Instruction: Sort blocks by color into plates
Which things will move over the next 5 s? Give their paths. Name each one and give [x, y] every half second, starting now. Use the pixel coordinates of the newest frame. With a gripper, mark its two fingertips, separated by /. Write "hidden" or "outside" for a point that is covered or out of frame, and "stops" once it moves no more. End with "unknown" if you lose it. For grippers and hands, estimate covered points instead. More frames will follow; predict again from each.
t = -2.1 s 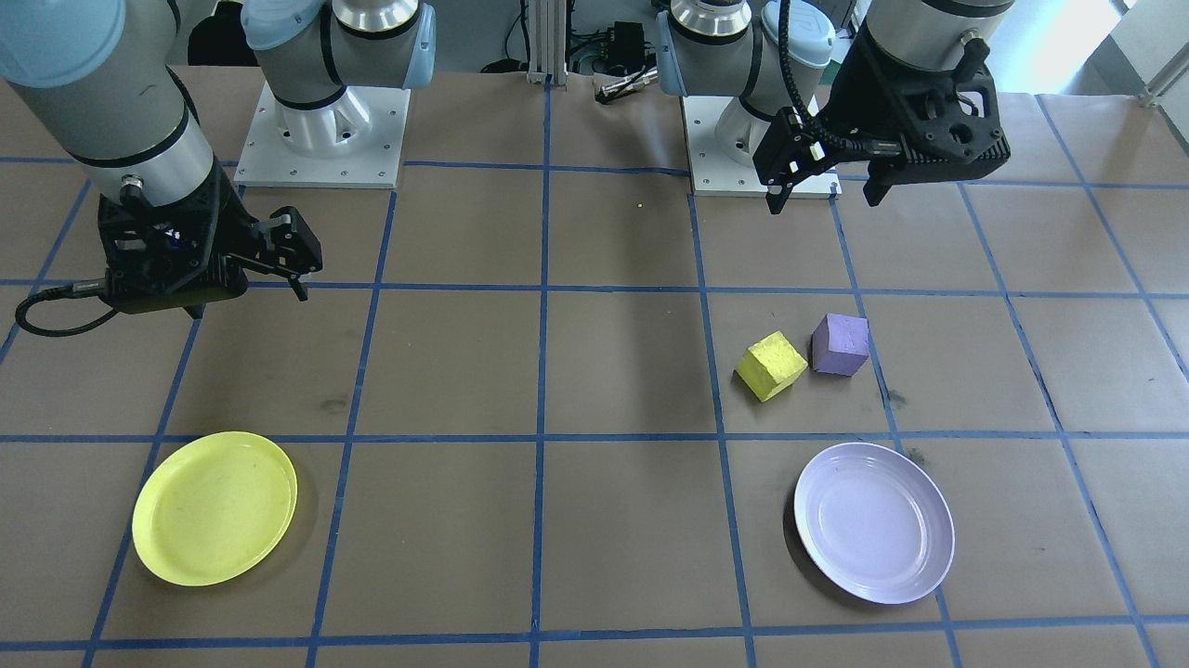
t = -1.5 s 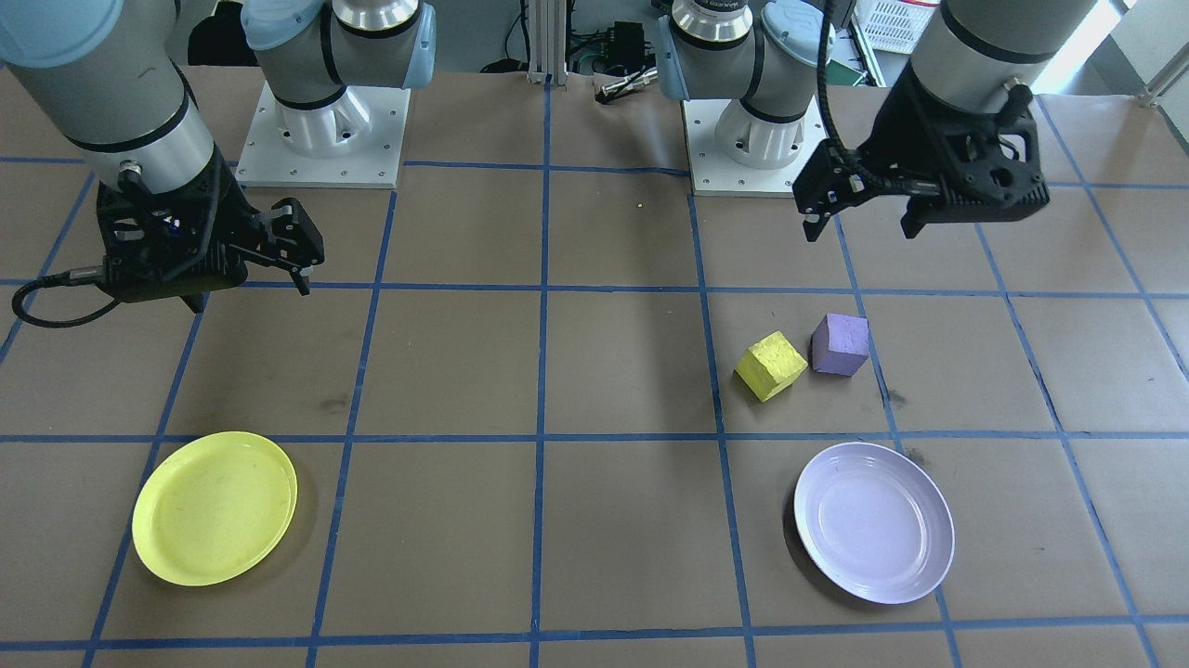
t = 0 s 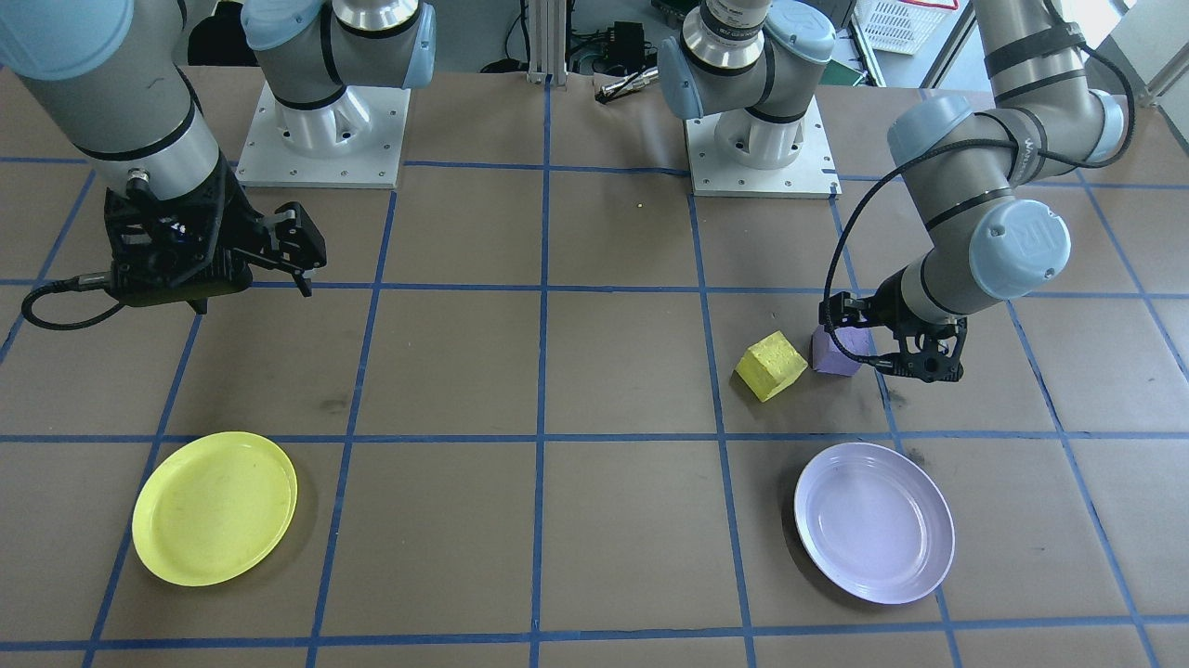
purple block: [840, 343] [840, 343] [840, 345] [840, 347] [867, 350] [893, 354] [909, 403] [922, 464] [934, 523] [914, 510] [895, 497]
robot's left gripper: [896, 333]/[831, 327] [895, 335]/[835, 327] [881, 335]/[825, 326] [858, 335]/[824, 329] [837, 332]/[837, 332] [881, 326]/[881, 326] [936, 408]/[936, 408] [939, 487]/[937, 487] [940, 503]/[931, 500] [932, 488]/[892, 478] [934, 480]/[870, 465]

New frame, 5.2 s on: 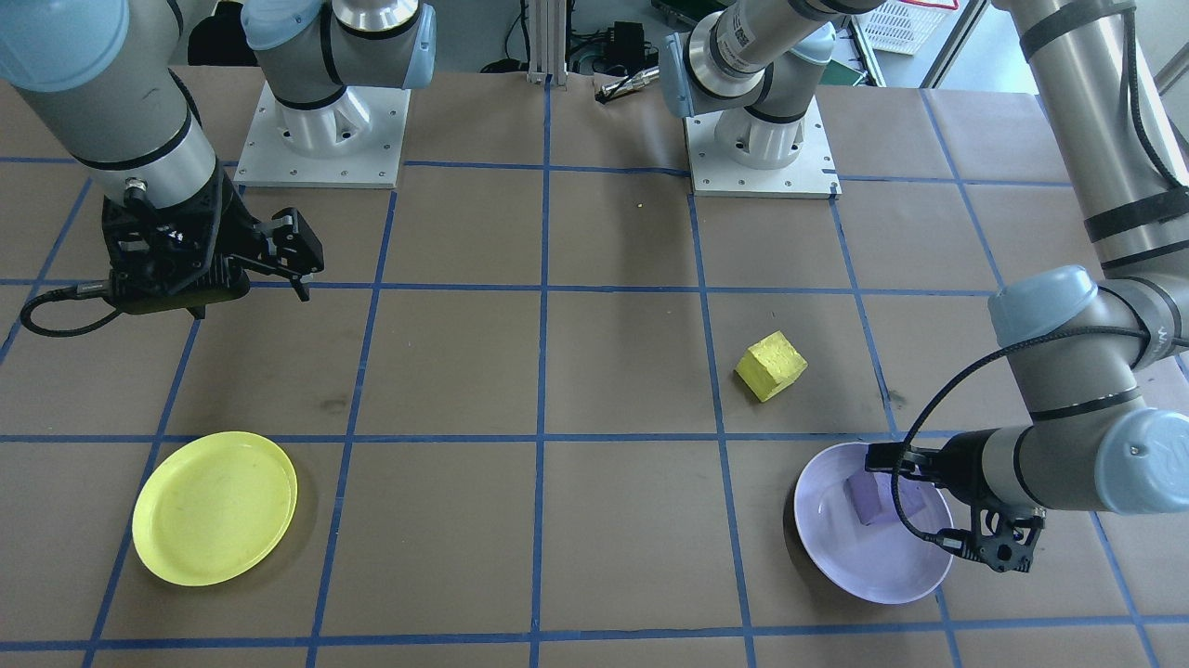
robot's left gripper: [936, 480]/[872, 465] [938, 447]/[871, 447] [872, 350]/[815, 374] [842, 327]/[789, 354] [819, 341]/[766, 365] [816, 352]/[761, 373] [798, 354]/[755, 371] [774, 372]/[774, 372] [757, 371]/[757, 371] [676, 368]/[676, 368] [581, 344]/[581, 344]

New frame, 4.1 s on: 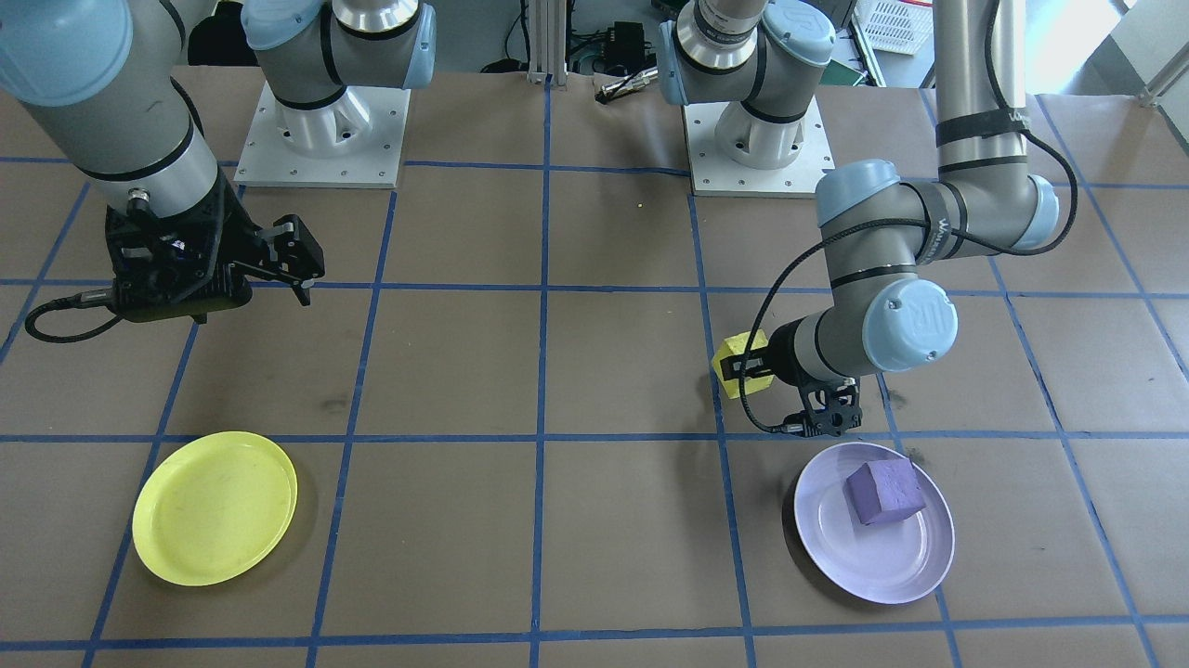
yellow block: [745, 364] hidden hidden hidden [496, 356] stops
robot's left gripper: [745, 371]/[745, 371] [655, 364]/[655, 364] [564, 341]/[564, 341] [521, 355]/[492, 351] [530, 351]/[465, 345] [532, 351]/[465, 343] [611, 391]/[540, 376] [725, 397]/[651, 384] [831, 347]/[744, 341] [869, 271]/[772, 266] [872, 260]/[774, 255]
robot's right gripper: [304, 299]/[209, 315] [304, 300]/[209, 317] [292, 307]/[195, 324] [268, 312]/[171, 332] [268, 313]/[171, 333] [269, 312]/[172, 332] [280, 307]/[184, 323] [369, 300]/[281, 299] [443, 287]/[361, 294] [506, 319]/[433, 325] [526, 345]/[458, 350]

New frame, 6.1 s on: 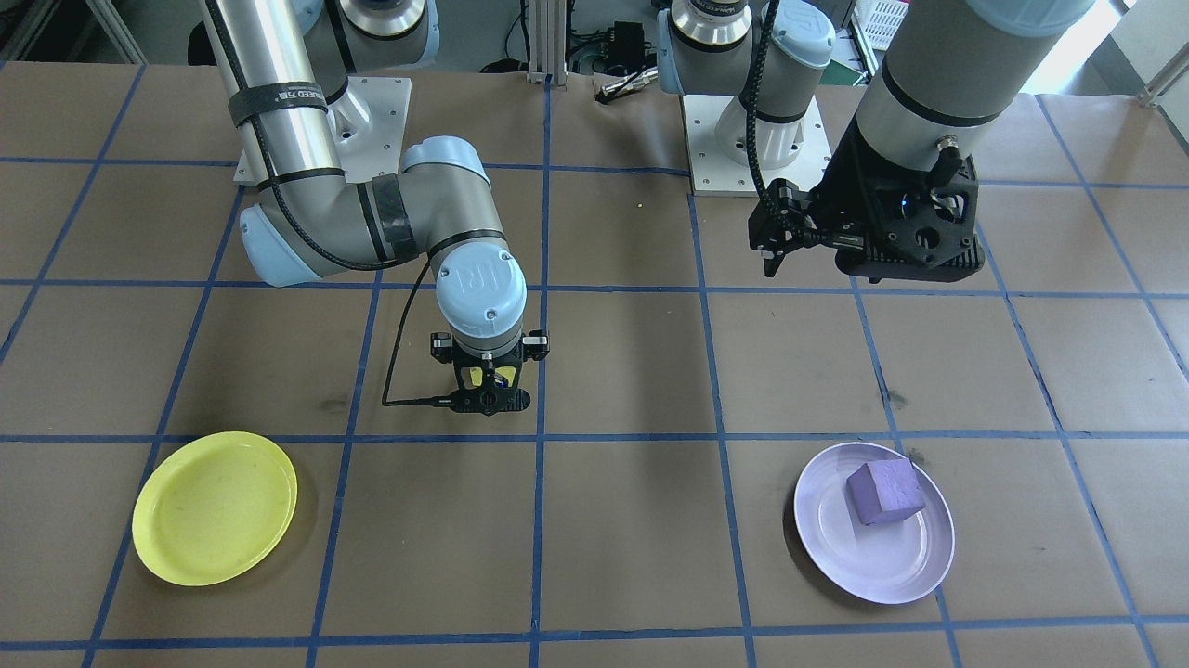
yellow block: [492, 362] [475, 378] [419, 405] [249, 466] [212, 495] [215, 515] [202, 536] stops
robot's right gripper: [495, 360]/[495, 360] [494, 369]/[494, 369] [422, 405]/[422, 405] [236, 467]/[236, 467] [224, 489]/[160, 497] [241, 494]/[153, 505] [227, 476]/[133, 484] [276, 386]/[178, 388] [377, 301]/[281, 307] [404, 261]/[311, 284] [388, 248]/[295, 262]

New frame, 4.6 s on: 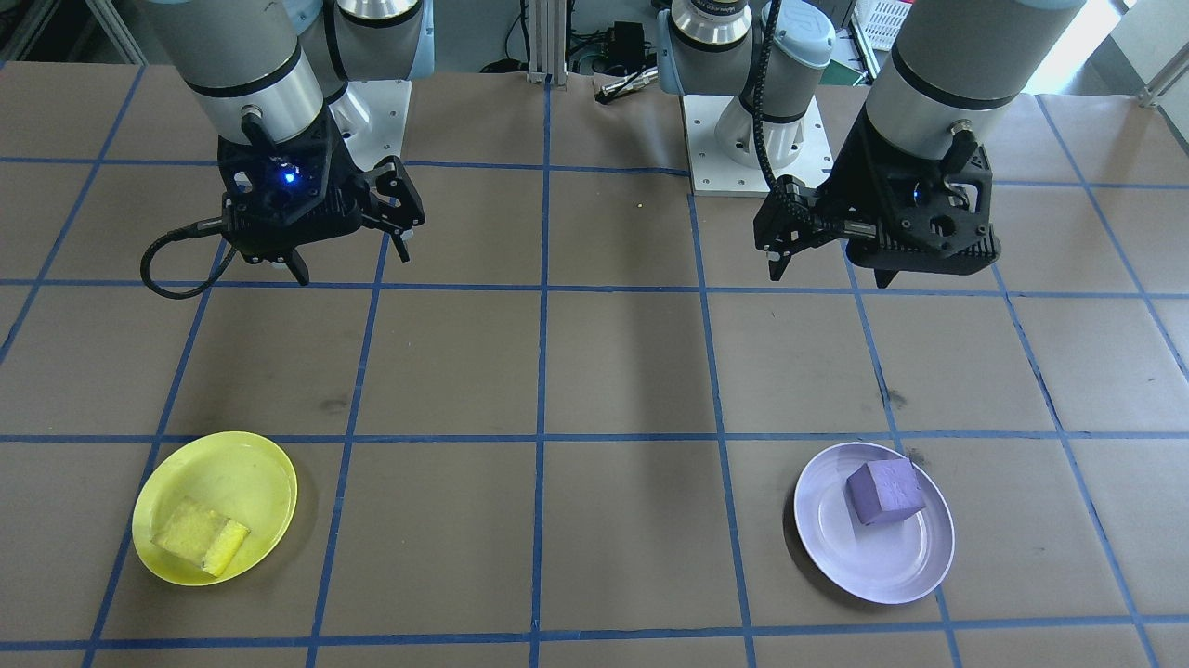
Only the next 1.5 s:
robot's right gripper: [403, 257]/[310, 280] [385, 249]/[291, 261] [364, 255]/[269, 259] [346, 259]/[251, 260]

